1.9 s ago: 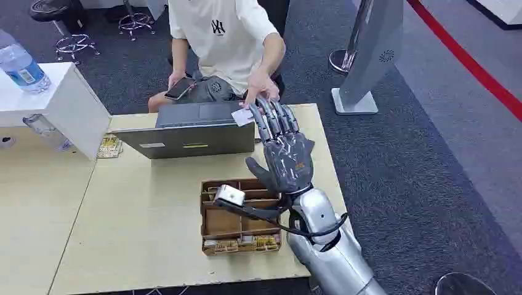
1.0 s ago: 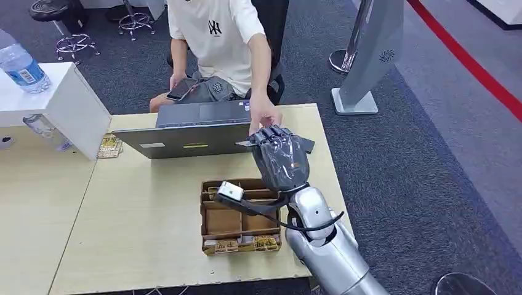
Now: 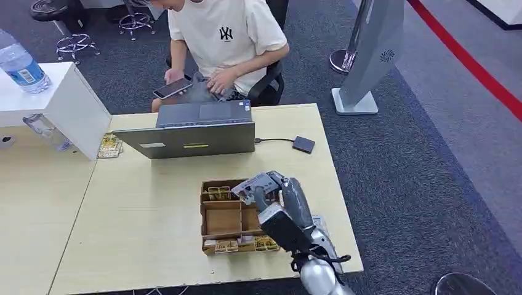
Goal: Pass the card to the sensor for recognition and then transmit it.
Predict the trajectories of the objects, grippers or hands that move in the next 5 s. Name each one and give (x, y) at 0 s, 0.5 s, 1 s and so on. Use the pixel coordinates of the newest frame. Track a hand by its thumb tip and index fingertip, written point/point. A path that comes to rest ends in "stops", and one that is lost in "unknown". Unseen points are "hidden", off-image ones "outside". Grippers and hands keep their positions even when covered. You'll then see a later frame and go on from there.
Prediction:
white ID card: (250, 189) (280, 217) (303, 220) (309, 224) (312, 228) (313, 232) (316, 233) (322, 232) (324, 233) (322, 231) (337, 216)
black smartphone: (172, 88) (164, 83) (159, 77) (161, 77) (164, 80) (169, 86) (174, 91) (176, 92) (173, 89) (169, 86) (168, 86)
robot hand: (258, 190)/(252, 184) (290, 217)/(287, 209) (310, 222)/(310, 214) (315, 226)/(318, 217) (317, 231)/(321, 220) (319, 234)/(322, 223) (320, 234)/(324, 224) (322, 232)/(327, 223) (323, 234)/(329, 224) (321, 231)/(327, 222) (338, 217)/(344, 210)
human hand on the left: (167, 81)/(175, 91) (162, 77)/(169, 86) (159, 68)/(165, 81) (158, 70)/(165, 80) (162, 74)/(167, 82) (170, 80)/(167, 84) (178, 82)/(169, 86) (181, 83)/(170, 87) (176, 80)/(167, 85) (170, 78)/(163, 81) (169, 78)/(163, 82)
human hand on the right: (210, 80)/(207, 87) (194, 80)/(193, 87) (188, 77)/(185, 83) (187, 75)/(183, 81) (188, 77)/(184, 83) (192, 79)/(189, 86) (196, 80)/(193, 88) (197, 81)/(195, 89) (193, 80)/(191, 87) (189, 78)/(186, 86) (189, 79)/(186, 86)

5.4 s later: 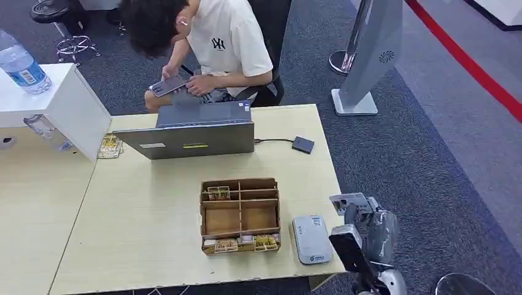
white ID card: (348, 204) (326, 168) (303, 132) (279, 104) (261, 105) (254, 107) (249, 108) (246, 108) (251, 120) (240, 156) (238, 163)
black smartphone: (168, 86) (173, 90) (177, 93) (178, 94) (176, 93) (170, 89) (165, 86) (164, 85) (164, 85) (169, 90) (175, 81)
robot hand: (352, 206)/(357, 200) (328, 170)/(335, 163) (304, 135)/(310, 126) (278, 107)/(281, 97) (260, 110)/(260, 100) (255, 112)/(253, 102) (251, 113)/(246, 103) (248, 113)/(244, 103) (249, 125)/(241, 90) (245, 145)/(240, 95) (244, 158)/(252, 103)
human hand on the left: (167, 78)/(162, 82) (170, 82)/(165, 85) (174, 86)/(169, 88) (177, 86)/(171, 90) (174, 85)/(171, 90) (166, 83)/(170, 89) (160, 81)/(169, 88) (158, 80)/(169, 88) (157, 79)/(169, 88) (161, 84)/(171, 92) (167, 75)/(175, 84)
human hand on the right: (189, 79)/(186, 86) (194, 81)/(191, 88) (198, 82)/(195, 91) (200, 83)/(197, 91) (205, 82)/(202, 90) (213, 73)/(209, 81) (224, 71)/(224, 79) (235, 98)/(255, 101) (243, 91)/(259, 95) (269, 130)/(274, 141) (256, 153)/(251, 168)

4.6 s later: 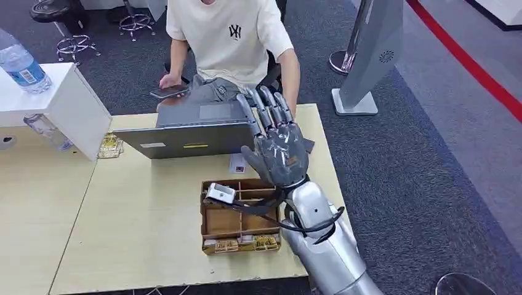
white ID card: (237, 163) (238, 163) (251, 163) hidden hidden hidden (288, 112) stops
black smartphone: (170, 91) (176, 79) (179, 75) (182, 80) (180, 81) (177, 81) (174, 81) (171, 80) (170, 78) (170, 80) (172, 83)
robot hand: (244, 149)/(240, 96) (245, 160)/(255, 105) (245, 174)/(263, 122) (244, 191)/(252, 152) (247, 198)/(252, 168) (251, 204)/(257, 178) (255, 209)/(261, 189) (257, 213)/(261, 195) (259, 216)/(259, 200) (254, 216)/(256, 198) (252, 212)/(254, 196)
human hand on the left: (162, 86)/(171, 93) (169, 73)/(175, 81) (172, 68)/(178, 78) (174, 73)/(181, 83) (173, 75)/(180, 84) (171, 75)/(178, 84) (168, 76)/(177, 85) (166, 74)/(175, 84) (164, 72)/(173, 82) (162, 75)/(173, 84) (169, 80)/(177, 87)
human hand on the right: (274, 138)/(277, 151) (252, 157)/(245, 172) (252, 162)/(247, 173) (273, 155)/(275, 165) (281, 142)/(285, 151) (284, 127)/(289, 136) (287, 113)/(293, 121) (288, 110)/(295, 119) stops

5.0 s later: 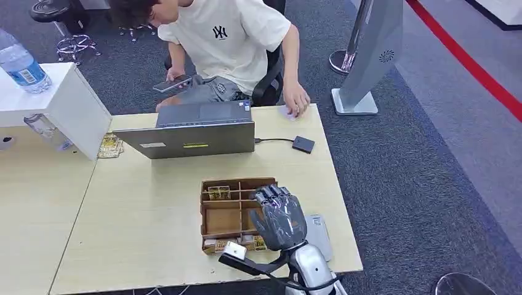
gold patterned card: (259, 198) (259, 198) (263, 199) (267, 199) (265, 196) (282, 172) (296, 152) (285, 135) (255, 110) (245, 104) (245, 99)
robot hand: (252, 212)/(254, 196) (256, 211)/(258, 193) (261, 206)/(263, 192) (266, 202)/(267, 193) (268, 200)/(268, 191) (294, 181)/(294, 173) (313, 165)/(313, 158) (302, 148)/(301, 141) (268, 120)/(268, 112) (254, 111)/(252, 102) (251, 110)/(254, 95)
human hand on the left: (169, 80)/(177, 87) (171, 79)/(179, 87) (173, 78)/(180, 87) (173, 75)/(180, 85) (170, 73)/(179, 83) (166, 74)/(176, 85) (164, 77)/(174, 87) (162, 81)/(173, 89) (162, 82)/(174, 90) (159, 82)/(172, 90) (158, 81)/(171, 90)
human hand on the right: (288, 110)/(294, 116) (250, 87)/(251, 94) (217, 80)/(214, 88) (201, 81)/(198, 90) (198, 81)/(195, 90) (199, 81)/(196, 90) (201, 81)/(199, 90) (203, 82)/(201, 90) (206, 77)/(202, 82) (234, 72)/(233, 78) (245, 92)/(256, 94)

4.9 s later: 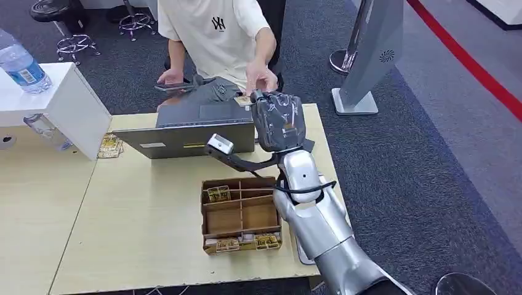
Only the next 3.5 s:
gold patterned card: (247, 101) (234, 89) (227, 81) hidden hidden hidden hidden hidden
robot hand: (254, 107)/(253, 97) (238, 125)/(261, 86) (208, 178)/(229, 135) (180, 268)/(168, 253) (233, 294)/(220, 281) (244, 292)/(236, 264) (245, 291)/(241, 254) outside
human hand on the left: (158, 81)/(171, 90) (157, 81)/(169, 90) (157, 82)/(168, 90) (161, 83)/(168, 91) (166, 83)/(169, 91) (173, 86)/(168, 90) (176, 89)/(171, 92) (179, 86)/(175, 90)
human hand on the right: (248, 95)/(260, 95) (234, 82)/(238, 88) (219, 76)/(217, 83) (204, 78)/(202, 84) (204, 80)/(204, 86) (205, 83)/(203, 90) (206, 87)/(205, 93) (210, 87)/(214, 93)

